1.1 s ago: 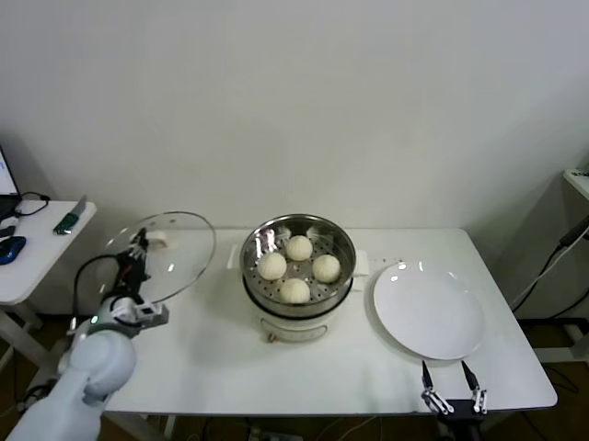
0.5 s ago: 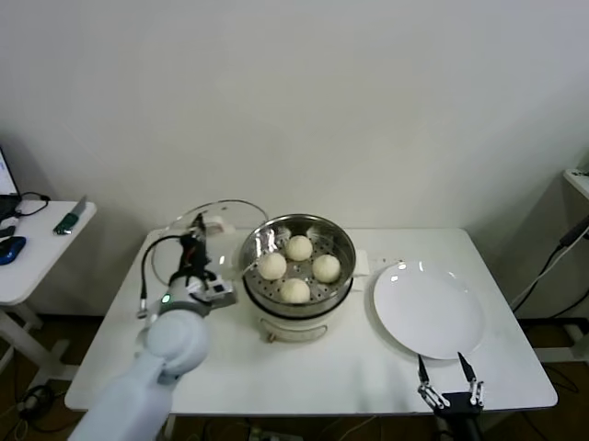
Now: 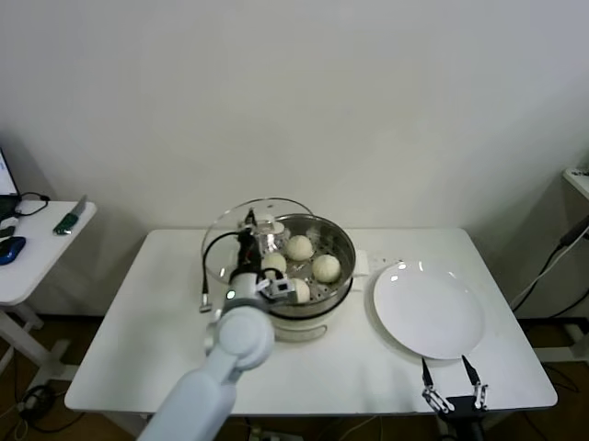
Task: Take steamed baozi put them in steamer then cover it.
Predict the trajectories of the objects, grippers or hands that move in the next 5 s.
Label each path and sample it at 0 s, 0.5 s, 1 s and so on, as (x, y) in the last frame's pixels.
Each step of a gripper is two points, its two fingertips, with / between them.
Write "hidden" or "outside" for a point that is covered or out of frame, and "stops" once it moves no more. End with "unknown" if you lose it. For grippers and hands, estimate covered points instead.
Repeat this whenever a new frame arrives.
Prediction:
glass lid with white handle: (259, 243) (278, 248) (298, 253) (301, 258) stops
robot's left gripper: (244, 210)/(245, 212) (283, 213)/(283, 216) (298, 222)/(298, 224) (296, 225)/(296, 227) (292, 226)/(292, 228) (291, 227)/(291, 230) (291, 230)/(291, 235) (295, 226)/(299, 247) (282, 225)/(293, 253) (213, 230)/(245, 253) (141, 272)/(184, 280)
robot's right gripper: (462, 356)/(422, 358) (466, 357)/(425, 358) (470, 355)/(429, 357) (468, 356)/(427, 358) (469, 358)/(428, 360) (468, 358)/(427, 359) (465, 356)/(424, 358) (463, 355)/(423, 357) (461, 352)/(421, 353) (460, 342)/(419, 343) (461, 341)/(420, 342)

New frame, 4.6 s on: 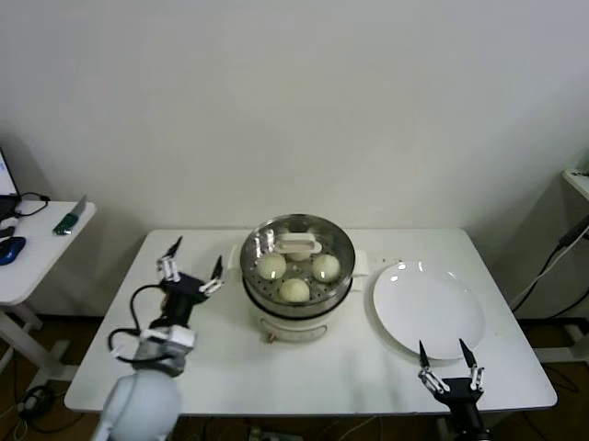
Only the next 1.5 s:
robot's left gripper: (192, 233)/(229, 254) (136, 285)/(179, 289) (140, 331)/(179, 328) (145, 349)/(184, 345)

